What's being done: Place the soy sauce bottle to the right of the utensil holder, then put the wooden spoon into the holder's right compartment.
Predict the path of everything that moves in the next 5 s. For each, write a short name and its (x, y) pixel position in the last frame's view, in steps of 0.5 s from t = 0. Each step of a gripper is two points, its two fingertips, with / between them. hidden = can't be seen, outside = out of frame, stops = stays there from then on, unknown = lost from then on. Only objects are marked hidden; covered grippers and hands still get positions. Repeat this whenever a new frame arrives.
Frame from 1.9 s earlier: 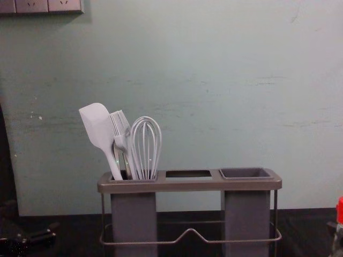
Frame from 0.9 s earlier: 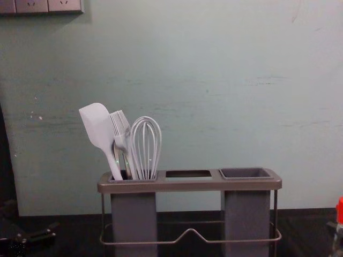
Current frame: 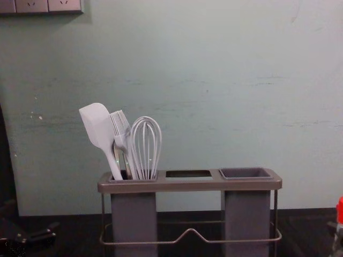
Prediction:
robot's right gripper: (333, 229)/outside outside outside outside outside (324, 229)/outside (312, 224)/(340, 199) (315, 223)/(342, 199) (316, 223)/outside (321, 218)/(338, 204) (330, 209)/(341, 200)

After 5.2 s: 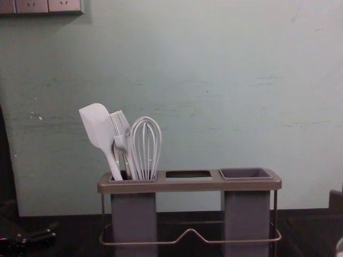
soy sauce bottle with red cap: (342, 244) (334, 235) (326, 225) (317, 216) (307, 216) (301, 215) (299, 218) stops
robot's right gripper: (333, 201)/outside (331, 182)/(342, 175) (309, 175)/(321, 169) (296, 173)/(308, 168) (285, 174)/(297, 169) (279, 172)/(291, 167) (277, 169)/(294, 162) (283, 141)/(315, 129) (300, 152)/(332, 136) (293, 201)/(325, 177) outside/(293, 231)

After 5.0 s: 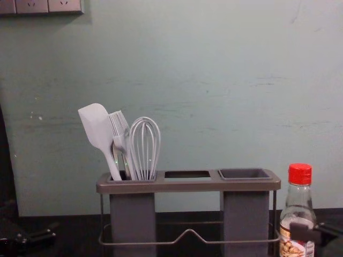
robot's right gripper: outside/(293, 231) outside outside outside outside outside outside outside outside outside outside

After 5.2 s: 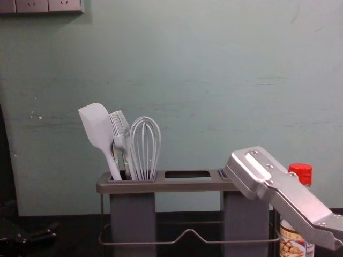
wooden spoon: hidden hidden hidden hidden hidden hidden (288, 237) (309, 203) (326, 176) (327, 165) (322, 124)
robot's right gripper: outside outside outside outside outside outside (260, 230)/(299, 207) (279, 154)/(321, 136) (281, 142)/(324, 126) (280, 142)/(324, 125) (281, 73)/(327, 60)

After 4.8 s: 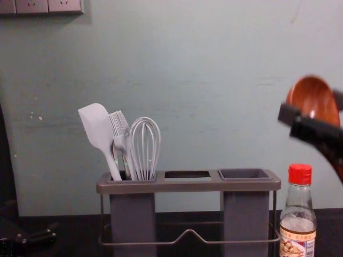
wooden spoon: (328, 149) (314, 87) (281, 84) (248, 81) (238, 86) (232, 101) (231, 122) (234, 139) (233, 155) (238, 160) (245, 164)
robot's right gripper: (283, 117)/(327, 102) (269, 36)/(314, 27) (238, 20)/(278, 15) (215, 37)/(253, 31) (209, 42)/(246, 36) (202, 58)/(239, 52) (202, 80)/(239, 74) (209, 100)/(246, 93) (207, 119)/(244, 110) (214, 127)/(252, 117) (214, 120)/(260, 110)

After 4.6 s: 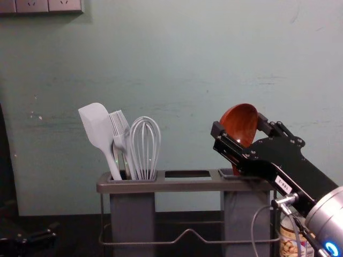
wooden spoon: (238, 161) (247, 165) (256, 169) stops
robot's right gripper: (215, 128)/(253, 119) (215, 113)/(262, 102) (236, 91)/(287, 80) (325, 117)/outside outside outside outside (323, 208)/outside (325, 202)/outside stops

